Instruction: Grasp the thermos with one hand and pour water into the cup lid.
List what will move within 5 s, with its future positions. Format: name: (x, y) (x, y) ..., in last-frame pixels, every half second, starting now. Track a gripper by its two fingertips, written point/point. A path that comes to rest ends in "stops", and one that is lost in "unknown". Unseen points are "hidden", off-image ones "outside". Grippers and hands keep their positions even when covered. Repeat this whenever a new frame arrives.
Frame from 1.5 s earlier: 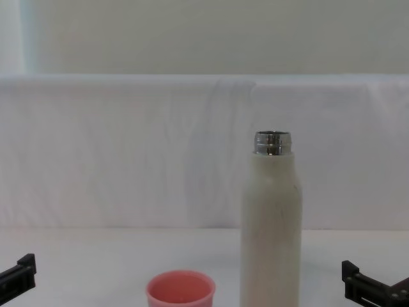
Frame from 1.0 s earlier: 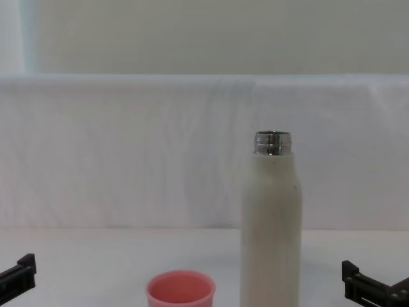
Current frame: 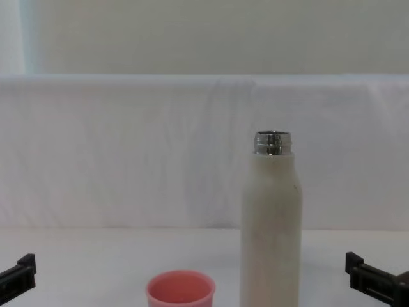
robot's right gripper: (348, 252)/outside (314, 245)/(372, 233) (285, 241)/(339, 230) (267, 235)/(319, 224) (262, 229)/(313, 219) (252, 225)/(303, 216) (248, 226)/(298, 217) (242, 221)/(292, 213) (240, 218)/(291, 211) (237, 215)/(287, 210) (233, 215)/(283, 210)

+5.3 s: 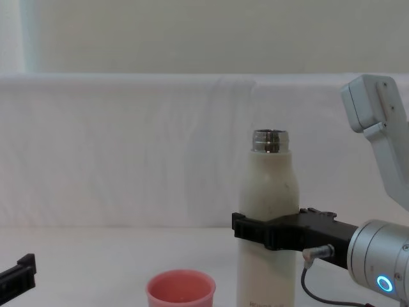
cream thermos bottle: (268, 239) (269, 239) (276, 233) (305, 227) (315, 220) (307, 223) (296, 239) (290, 252) stops
robot's right gripper: (234, 216)/(283, 210) (235, 215)/(282, 210) (241, 209)/(289, 203) (269, 208)/(318, 193) (281, 212)/(327, 179) (264, 225)/(305, 183) (253, 248)/(287, 197) (255, 261)/(283, 206) (259, 267)/(283, 209) (255, 272)/(276, 213) (257, 277)/(275, 216)

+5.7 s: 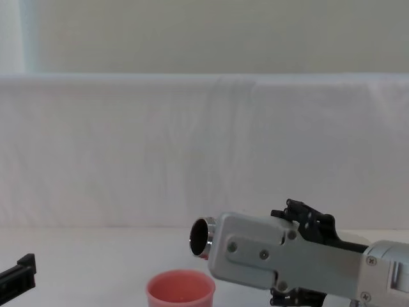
cream thermos bottle: (290, 253) (291, 256) (292, 253) (291, 250) (291, 249) (290, 248) (290, 248) (291, 247) (289, 245) (287, 244) (287, 242)
robot's right gripper: (260, 277)/(273, 215) (260, 280)/(272, 217) (262, 276)/(272, 214) (262, 274)/(270, 211) (262, 272)/(269, 210) (264, 272)/(269, 210) (263, 271)/(267, 209) (264, 270)/(267, 208) (263, 268)/(265, 206) stops

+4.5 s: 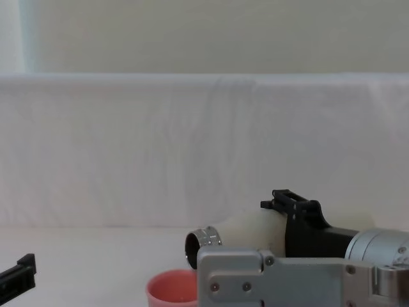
cream thermos bottle: (287, 244) (287, 242) (287, 239) (286, 237) stops
robot's right gripper: (262, 267)/(263, 205) (263, 266)/(263, 204) (263, 261)/(263, 199) (263, 261)/(261, 199) stops

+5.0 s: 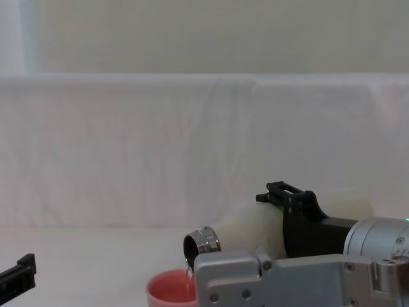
cream thermos bottle: (284, 235) (288, 227) (291, 219) (298, 210) (312, 201) (325, 198) (319, 200) (298, 205) (286, 215) (277, 223) (277, 227)
robot's right gripper: (263, 260)/(259, 199) (265, 262)/(260, 200) (265, 251)/(269, 188) (264, 233)/(284, 171) (274, 213)/(310, 160) (289, 199)/(334, 161) (282, 188)/(330, 172) (259, 188)/(306, 180) (248, 197)/(294, 191) (242, 201)/(288, 196) (243, 205)/(289, 200)

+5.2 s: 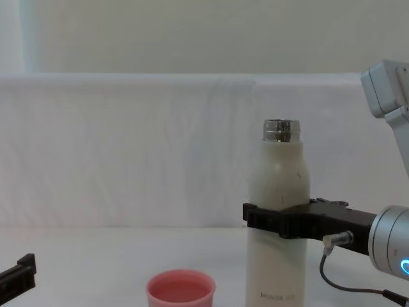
cream thermos bottle: (278, 228) (277, 232) (276, 235) (276, 238) (276, 240) stops
robot's right gripper: (244, 206)/(290, 201) (243, 209)/(289, 204) (241, 214)/(286, 206) (240, 217)/(286, 209) (243, 220)/(289, 213) (241, 220)/(289, 212) (241, 220)/(289, 212) (243, 223)/(291, 215) (248, 222)/(296, 214) (257, 228)/(306, 219) (292, 239)/(342, 230)

